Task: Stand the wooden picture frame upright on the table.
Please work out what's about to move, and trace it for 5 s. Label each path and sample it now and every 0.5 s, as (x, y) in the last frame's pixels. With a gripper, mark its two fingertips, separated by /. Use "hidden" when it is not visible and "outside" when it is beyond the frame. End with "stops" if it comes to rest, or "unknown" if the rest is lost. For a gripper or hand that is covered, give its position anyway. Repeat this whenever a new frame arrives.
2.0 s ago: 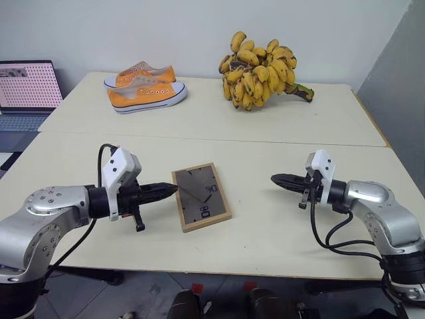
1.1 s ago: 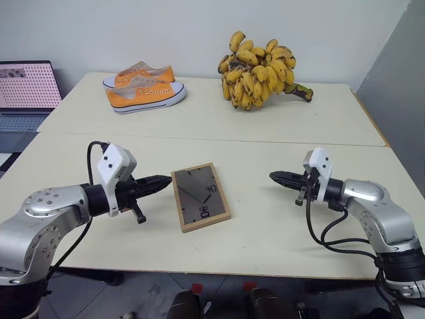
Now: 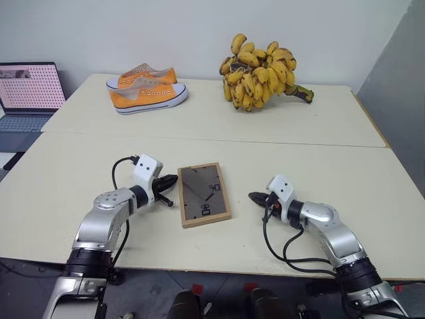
wooden picture frame: (204, 195) (217, 192) (217, 192) (217, 192) (217, 192) (217, 192) (216, 193) (214, 192) (211, 191) (209, 186) (209, 172)
left gripper: (179, 177)/(177, 176) (203, 175)/(201, 173) (185, 187)/(183, 185) (192, 200)/(187, 202) (191, 198)/(185, 201) (205, 206)/(199, 209) (207, 203)/(200, 207) (207, 203)/(201, 207) (208, 204)/(202, 208) (207, 198)/(201, 202) (205, 184)/(200, 188)
right gripper: (248, 195)/(250, 193) (242, 203)/(243, 201) (251, 197)/(253, 195) (259, 198)/(261, 196) (264, 197)/(266, 196) (254, 191)/(256, 189) (234, 183)/(236, 181) (232, 186)/(234, 185) (232, 191)/(233, 189) (237, 190)/(239, 188) (251, 184)/(253, 182)

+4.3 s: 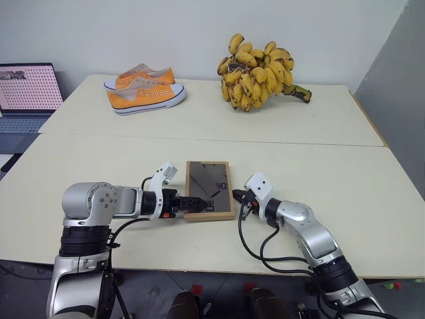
wooden picture frame: (209, 191) (209, 178) (208, 165) (204, 140) (219, 133) (229, 133) (230, 127) (229, 121) (228, 118) (223, 139) (223, 160)
left gripper: (208, 204)/(202, 208) (206, 190)/(201, 194) (204, 176)/(200, 180) (197, 154)/(194, 158) (210, 151)/(206, 153) (218, 152)/(212, 152) (218, 146)/(212, 146) (217, 140)/(212, 141) (217, 137)/(212, 138) (211, 153)/(207, 155) (211, 170)/(206, 173)
right gripper: (232, 193)/(233, 191) (246, 187)/(247, 185) (260, 180)/(262, 178) (274, 159)/(277, 156) (241, 117)/(253, 107) (223, 116)/(238, 106) (223, 116)/(239, 107) (226, 114)/(243, 105) (243, 126)/(257, 116) (271, 148)/(284, 127) (263, 160)/(272, 137)

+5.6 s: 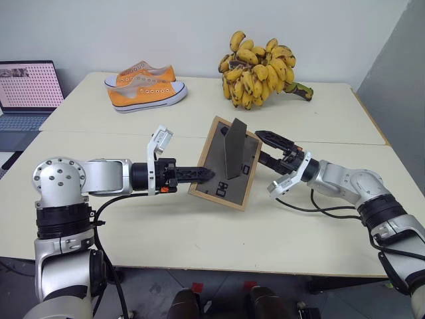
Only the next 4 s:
wooden picture frame: (226, 163) (228, 164) (231, 160) (230, 163) (226, 163) (218, 152) (219, 153) (220, 159) (221, 166)
left gripper: (215, 174)/(211, 177) (216, 175)/(212, 178) (218, 170)/(213, 174) (221, 168)/(213, 175) (184, 166)/(169, 160) (170, 177)/(153, 169) (167, 192)/(149, 182) (166, 187)/(148, 177) (165, 183)/(148, 172)
right gripper: (250, 154)/(255, 132) (248, 156)/(249, 136) (250, 147)/(250, 135) (248, 148)/(247, 139) (244, 154)/(245, 142) (227, 169)/(232, 158) (222, 182)/(229, 171) (221, 188)/(229, 176) (221, 193)/(229, 180)

